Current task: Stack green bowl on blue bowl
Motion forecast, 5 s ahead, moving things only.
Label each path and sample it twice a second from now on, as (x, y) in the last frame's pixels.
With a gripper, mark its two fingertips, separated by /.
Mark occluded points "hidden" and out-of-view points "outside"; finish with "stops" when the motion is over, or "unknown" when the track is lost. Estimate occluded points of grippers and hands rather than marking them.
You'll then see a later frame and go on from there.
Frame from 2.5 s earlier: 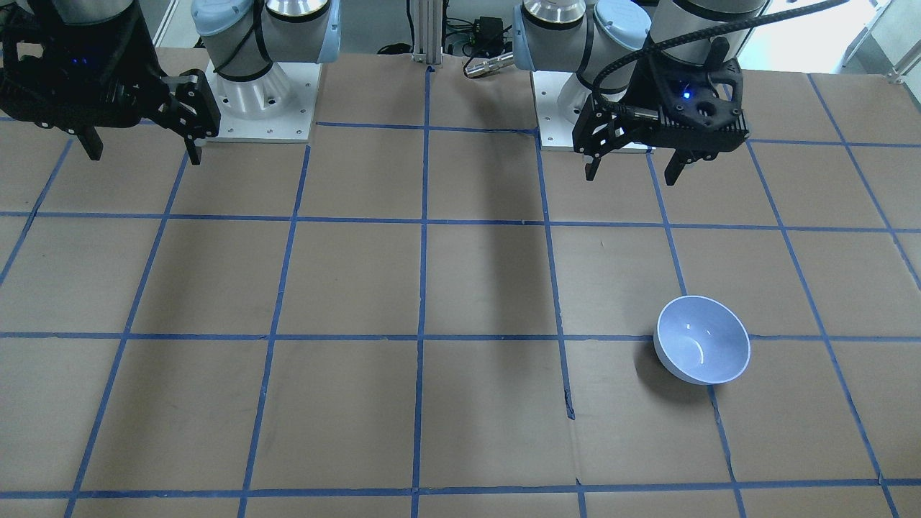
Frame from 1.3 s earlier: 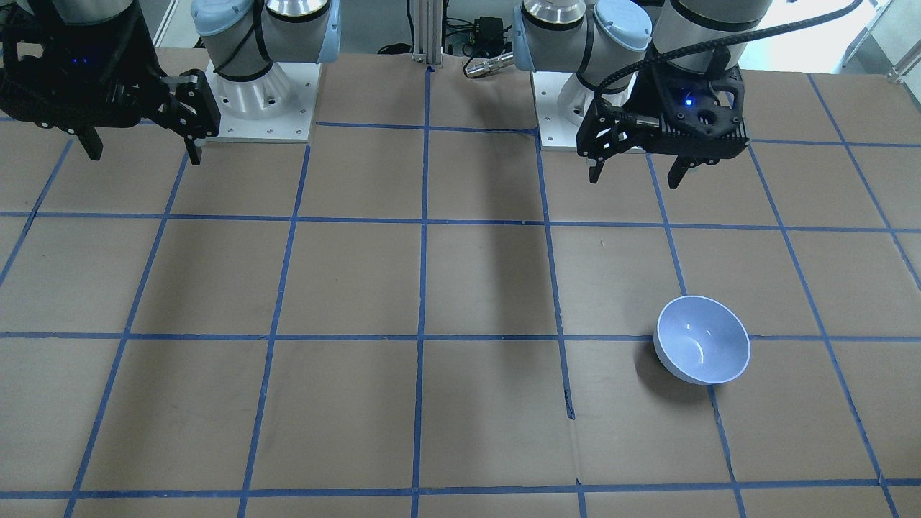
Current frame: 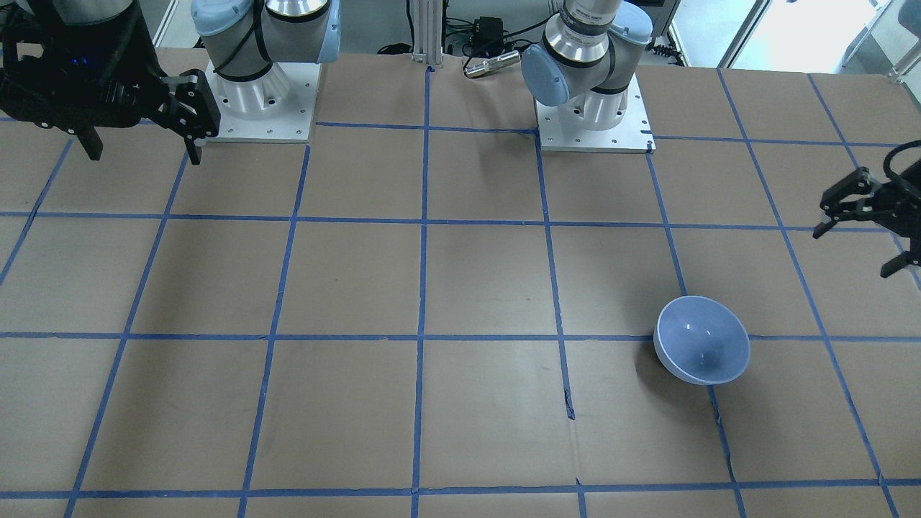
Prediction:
robot's left gripper: (879, 273)/(818, 237) outside/(919, 279) outside outside outside outside outside outside outside outside outside

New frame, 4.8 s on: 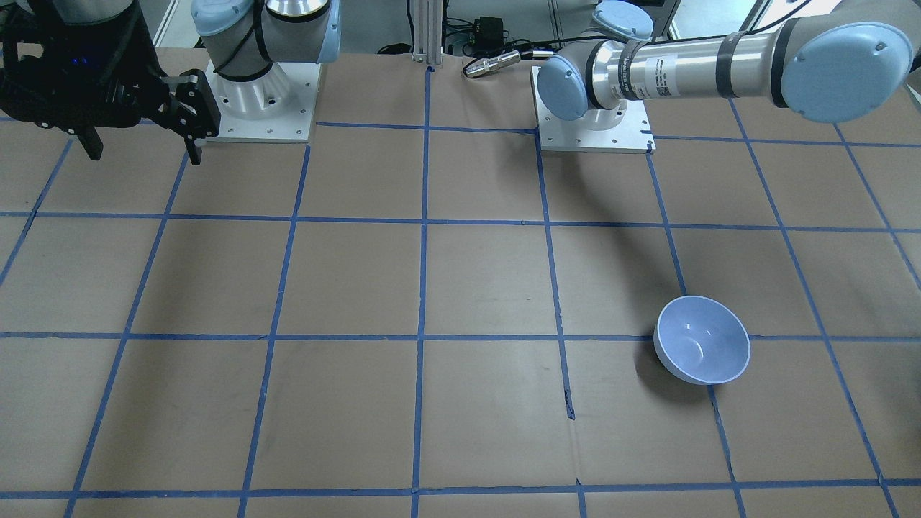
green bowl: hidden hidden hidden hidden hidden hidden (840, 354) (775, 327) (733, 316) (721, 324) (709, 333)
robot's left gripper: outside outside outside outside outside (911, 357)/(910, 354) (800, 299)/(799, 296) (730, 282)/(729, 280) (710, 278)/(709, 276) (705, 286)/(702, 278) (716, 299)/(695, 257)

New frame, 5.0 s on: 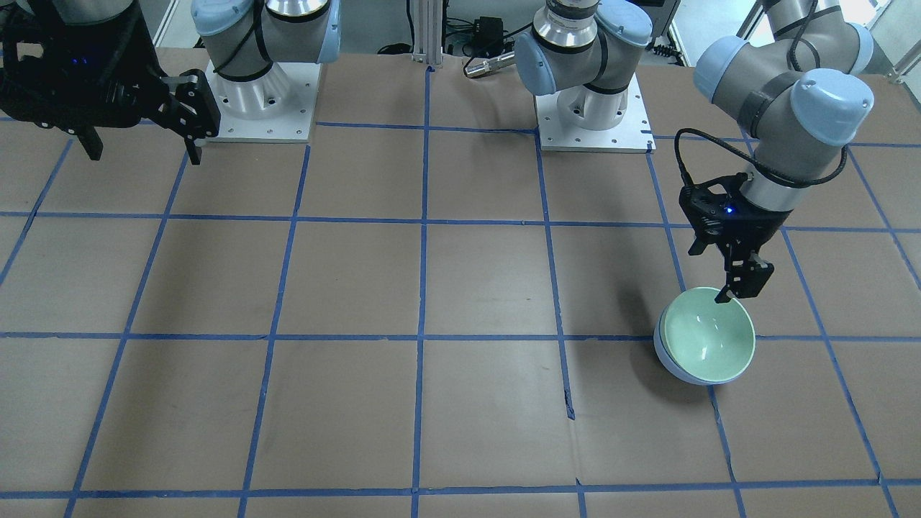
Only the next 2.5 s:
robot's left gripper: (716, 299)/(694, 257) (713, 289)/(676, 243) (705, 261)/(655, 216) (679, 227)/(617, 198) (655, 192)/(589, 178) (655, 155)/(588, 151)

